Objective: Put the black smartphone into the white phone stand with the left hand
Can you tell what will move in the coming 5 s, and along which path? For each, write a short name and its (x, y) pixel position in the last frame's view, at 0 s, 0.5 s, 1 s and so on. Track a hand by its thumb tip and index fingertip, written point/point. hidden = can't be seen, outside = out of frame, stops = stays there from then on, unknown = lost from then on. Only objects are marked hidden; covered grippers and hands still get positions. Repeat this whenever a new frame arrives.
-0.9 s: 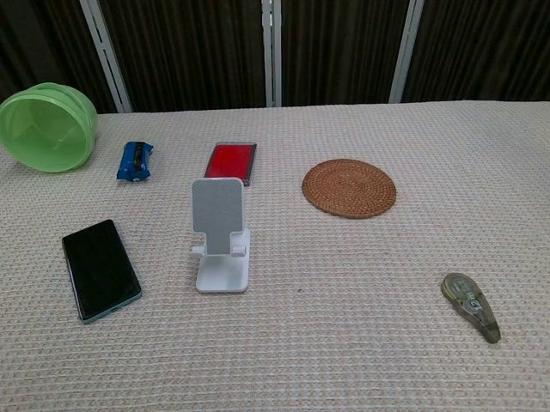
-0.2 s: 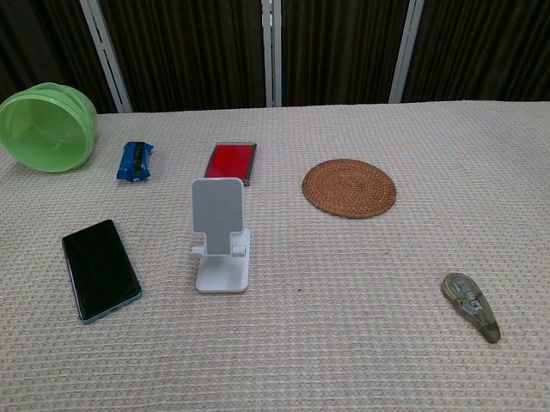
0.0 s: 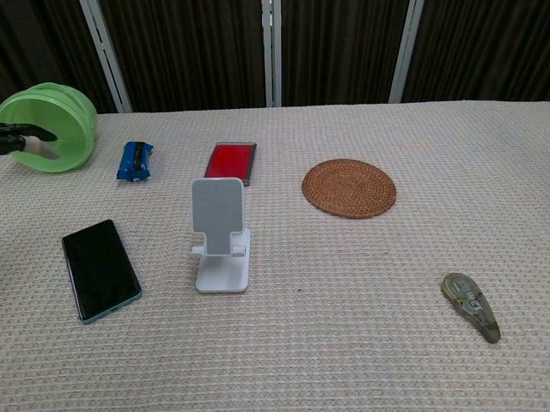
black smartphone: (101, 270) (101, 270) (103, 270) (103, 241) (121, 167) (169, 132) (204, 153) (216, 173) (217, 182) stops
silver five-fingered robot hand: (0, 193)/(22, 130) (57, 274)/(107, 192) (71, 282)/(121, 213) (79, 261)/(122, 189) (97, 190)/(131, 105) (141, 145)/(187, 76) (173, 155)/(238, 111) (184, 170)/(254, 136) (186, 178)/(259, 148) (181, 183)/(274, 142) (142, 155)/(219, 54)

